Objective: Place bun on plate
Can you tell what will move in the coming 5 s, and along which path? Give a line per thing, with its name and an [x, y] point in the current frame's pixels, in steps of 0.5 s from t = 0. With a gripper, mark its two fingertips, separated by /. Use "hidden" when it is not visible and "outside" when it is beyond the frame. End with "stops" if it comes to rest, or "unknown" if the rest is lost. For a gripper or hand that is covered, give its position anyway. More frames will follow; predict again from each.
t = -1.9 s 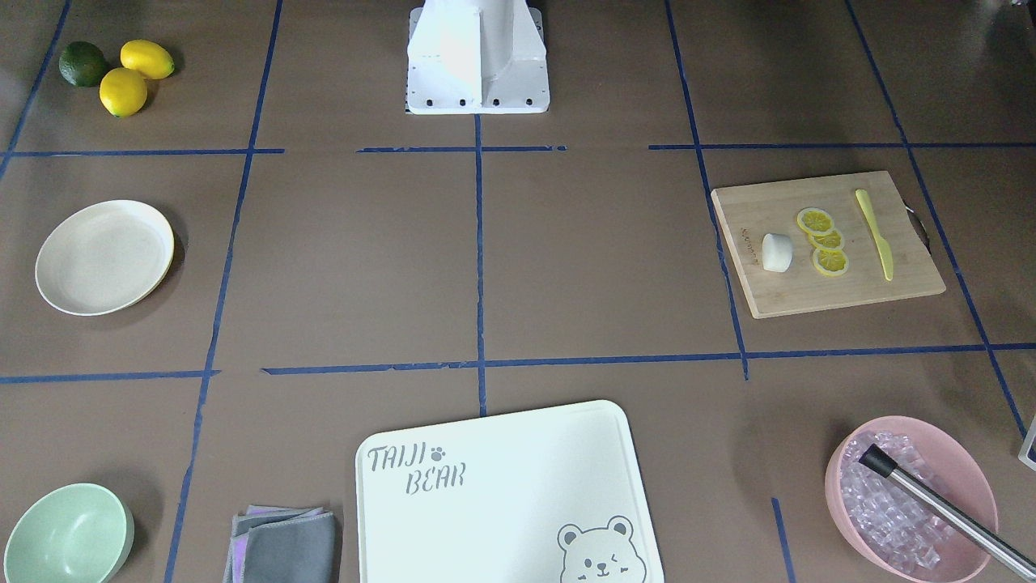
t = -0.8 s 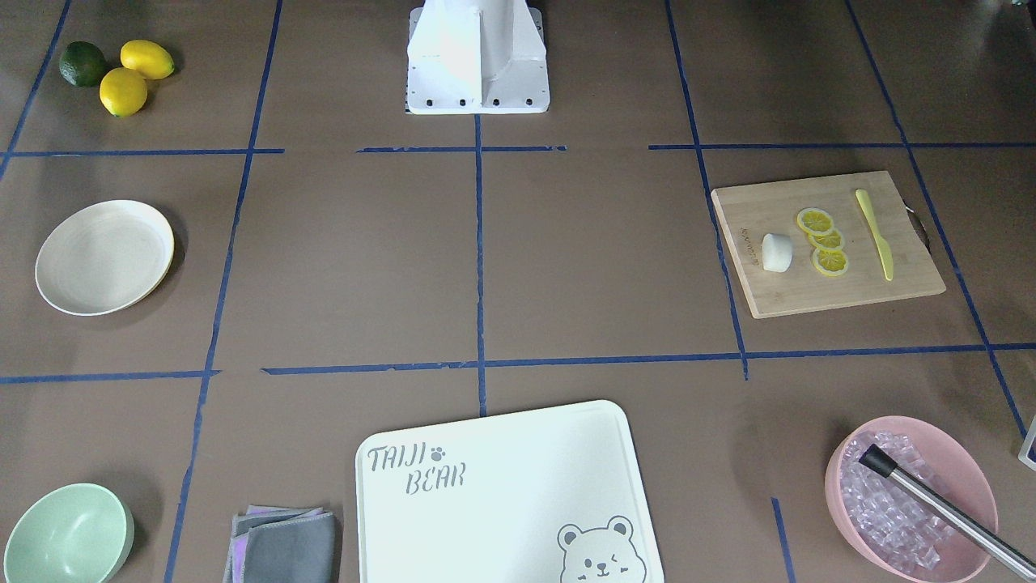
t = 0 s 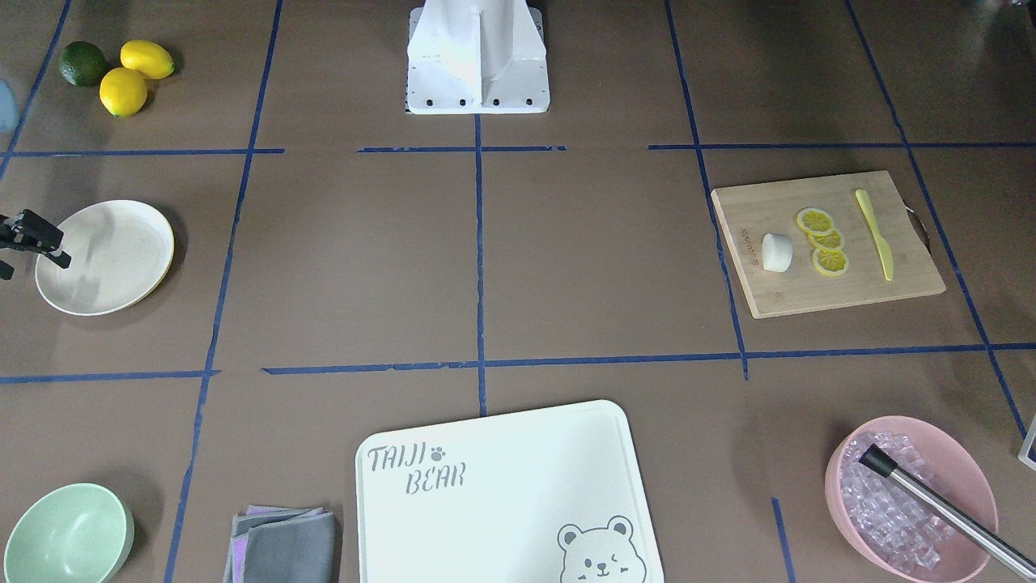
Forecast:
white round plate: [105, 258] [118, 252] [132, 248] [177, 254] [335, 268] [424, 268] [456, 258] [486, 249] stops
robot's right gripper: [47, 273]/outside [39, 266]/[12, 272] [49, 264]/[47, 265] [119, 281]/[117, 282] [275, 288]/[272, 288] [400, 266]/[397, 266] [424, 252]/[421, 252] [429, 252]/[407, 255] [362, 269]/[300, 276] [144, 249]/[61, 267] outside

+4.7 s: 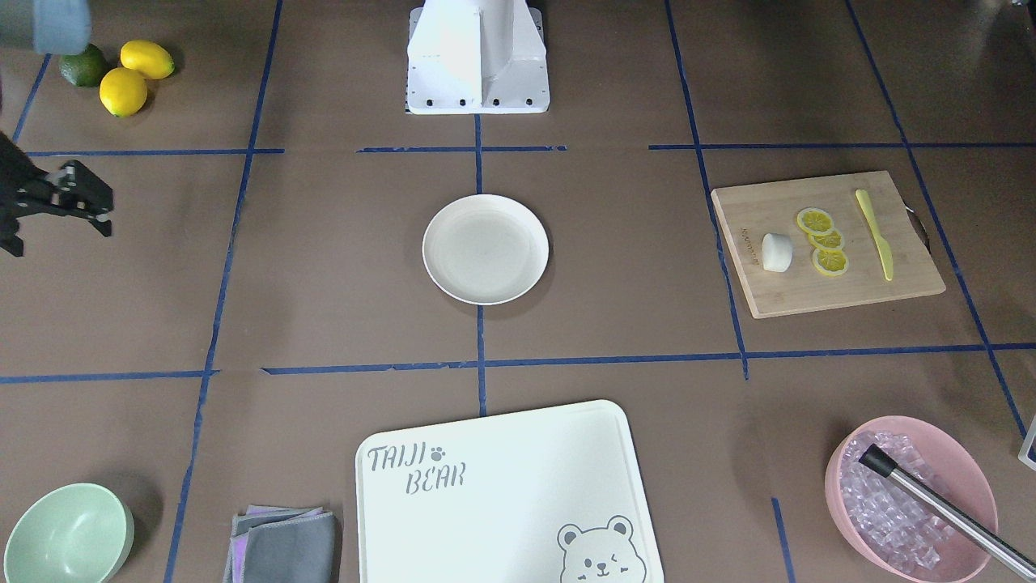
small white bun: [777, 253] [777, 253] [777, 253] [777, 253] [777, 253] [777, 253] [770, 255] [761, 259] [751, 262] [667, 256] [578, 249]
robot's left gripper: outside outside outside outside/[992, 206] [863, 230]/[806, 217] [800, 240]/[747, 232] [787, 257]/[742, 250] [771, 259]/[752, 256] [737, 269]/[723, 267] [597, 265]/[581, 266] [489, 245]/[470, 247]
robot's right gripper: [34, 226]/outside outside outside outside stops

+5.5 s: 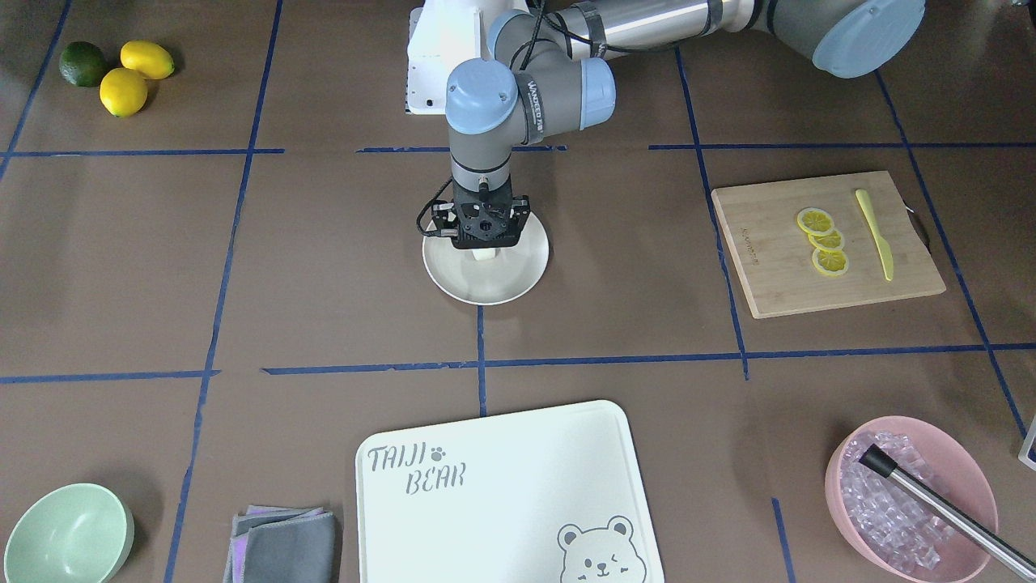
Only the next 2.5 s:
robot's left gripper: [493, 246]/[461, 248] [551, 259]/[492, 256] [786, 279]/[720, 263] outside/[997, 256] outside outside

